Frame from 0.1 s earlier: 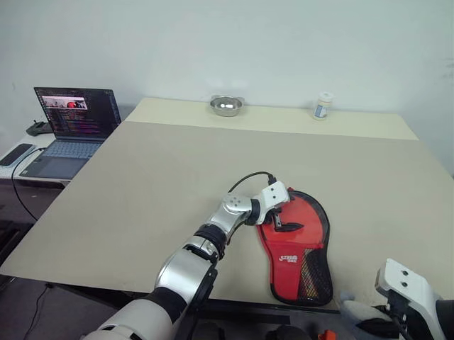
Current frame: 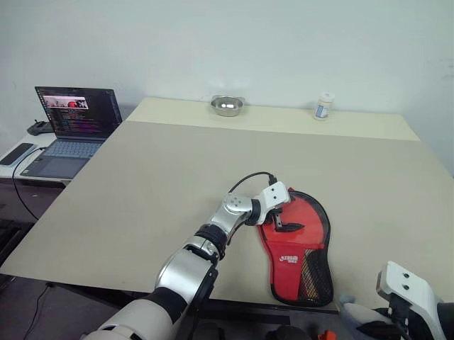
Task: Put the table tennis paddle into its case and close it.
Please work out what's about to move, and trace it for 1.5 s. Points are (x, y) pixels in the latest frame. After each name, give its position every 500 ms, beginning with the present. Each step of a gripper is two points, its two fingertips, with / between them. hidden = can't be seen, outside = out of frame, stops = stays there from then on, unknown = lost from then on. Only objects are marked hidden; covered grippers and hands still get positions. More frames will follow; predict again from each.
left gripper: (305, 226)/(296, 199) (297, 220)/(287, 193) (288, 213)/(278, 187) (267, 209)/(258, 183)
right gripper: (356, 328)/(369, 310) (339, 280)/(353, 261) (323, 232)/(337, 212) (311, 207)/(326, 186)

